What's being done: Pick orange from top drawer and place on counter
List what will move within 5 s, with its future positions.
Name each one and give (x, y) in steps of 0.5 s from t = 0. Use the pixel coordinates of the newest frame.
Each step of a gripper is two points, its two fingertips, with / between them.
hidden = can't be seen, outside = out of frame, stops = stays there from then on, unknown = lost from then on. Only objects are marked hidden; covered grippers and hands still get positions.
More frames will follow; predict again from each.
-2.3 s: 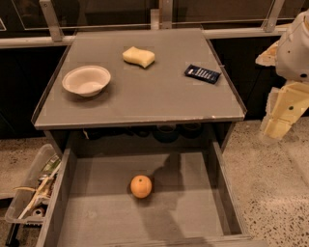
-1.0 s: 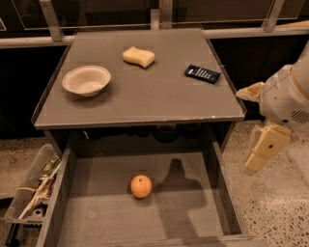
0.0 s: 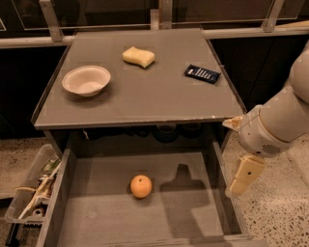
robot gripper: (223, 123)/(230, 195) (208, 131)/(213, 203) (194, 139)/(196, 210) (190, 141)/(188, 209) (180, 144)/(176, 209) (166, 149)/(162, 211) (158, 152)/(152, 212) (154, 156)/(146, 211) (150, 160)/(142, 208) (147, 163)/(139, 204) (144, 168)/(138, 198)

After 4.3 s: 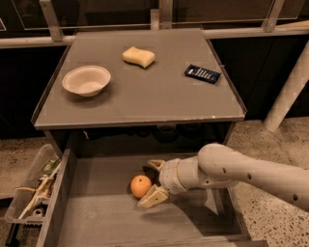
orange: (141, 186) (141, 185) (141, 183) (145, 178) (151, 172) (156, 150) (161, 128) (165, 109) (167, 96) (168, 87) (166, 84)
robot gripper: (147, 162)/(139, 206) (145, 166)/(139, 200) (143, 170)/(138, 194) (147, 166)/(141, 190) (151, 159)/(147, 185) (157, 136)/(152, 164) (162, 113)/(158, 142) (167, 94)/(162, 123) (169, 84)/(163, 109) (171, 76)/(163, 99) (170, 74)/(161, 95)

